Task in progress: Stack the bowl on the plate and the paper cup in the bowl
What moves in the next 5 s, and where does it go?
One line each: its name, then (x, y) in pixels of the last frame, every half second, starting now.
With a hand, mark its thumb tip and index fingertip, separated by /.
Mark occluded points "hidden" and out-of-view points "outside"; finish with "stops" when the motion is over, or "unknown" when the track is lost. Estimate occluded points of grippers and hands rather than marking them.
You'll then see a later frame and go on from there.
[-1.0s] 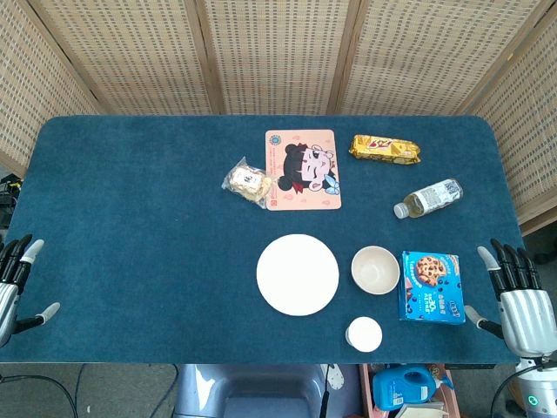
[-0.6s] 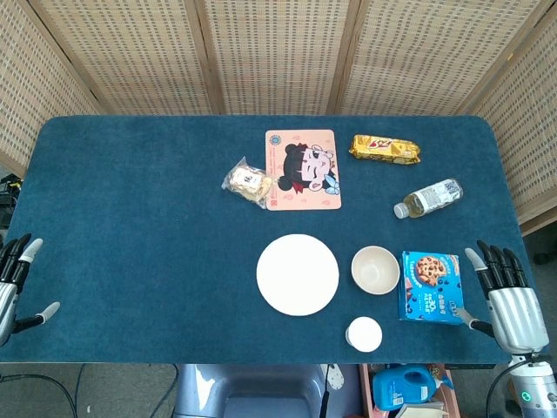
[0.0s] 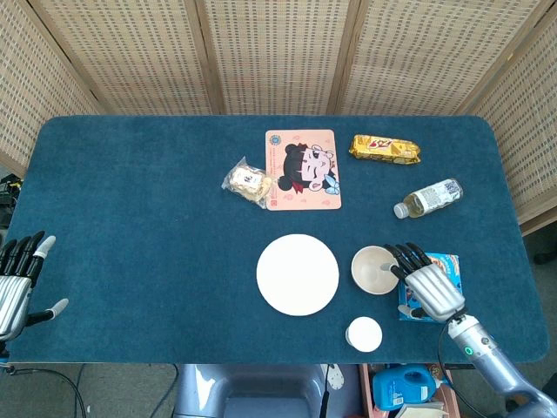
beige bowl: (375, 270) (375, 270) (373, 268) (350, 268) (317, 268) (286, 264) (280, 265) (288, 267) (298, 270) stops
left robot hand: (67, 300)/(54, 237) (64, 298)/(49, 234) (63, 297)/(46, 233) (61, 295)/(43, 231) (59, 294)/(40, 230) (57, 292)/(38, 228) (57, 292)/(37, 228) (59, 293)/(40, 229) (62, 294)/(45, 230) (64, 295)/(48, 232) (67, 296)/(53, 233)
right robot hand: (399, 307)/(381, 267) (388, 301)/(379, 272) (378, 293)/(370, 276) (364, 283)/(358, 271) (335, 272)/(327, 262) (301, 268)/(292, 259) (295, 268)/(286, 260) (314, 275)/(297, 261) (346, 291)/(310, 259) (383, 319)/(343, 291) (411, 348)/(379, 331)

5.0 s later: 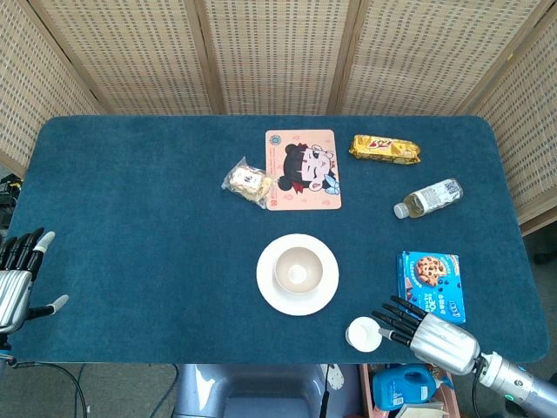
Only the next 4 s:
white paper cup: (364, 334) (364, 334) (360, 339) (354, 334) (338, 303) (313, 273) (303, 262) (302, 265) (300, 269)
right robot hand: (411, 348)/(379, 331) (383, 348)/(360, 337) (374, 349)/(359, 339) (368, 343)/(357, 333) (353, 313)/(345, 301) (327, 285)/(319, 271) (315, 274)/(307, 259) (315, 275)/(305, 262) (318, 279)/(298, 259)

